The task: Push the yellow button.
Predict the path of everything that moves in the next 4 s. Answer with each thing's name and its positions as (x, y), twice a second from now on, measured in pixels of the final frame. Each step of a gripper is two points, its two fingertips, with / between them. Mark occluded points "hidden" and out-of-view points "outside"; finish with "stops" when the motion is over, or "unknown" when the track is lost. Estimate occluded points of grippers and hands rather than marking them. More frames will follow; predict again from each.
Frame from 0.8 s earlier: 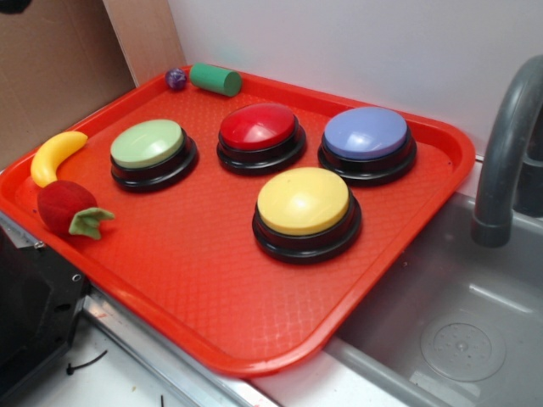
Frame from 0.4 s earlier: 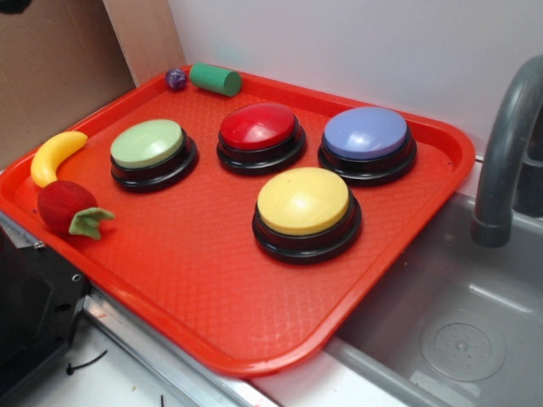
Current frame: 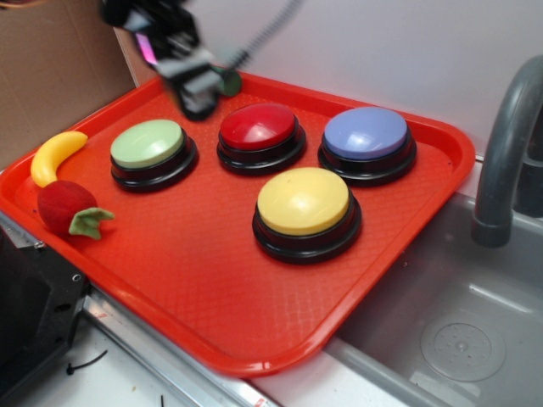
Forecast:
robot's right gripper: (183, 77)/(212, 113) (369, 154)/(383, 212) (299, 178)/(311, 232) (285, 145)/(302, 194) (314, 173)/(337, 222) (280, 167)/(304, 213) (269, 129)/(299, 172) (255, 114)/(285, 151) (242, 111)/(273, 146)

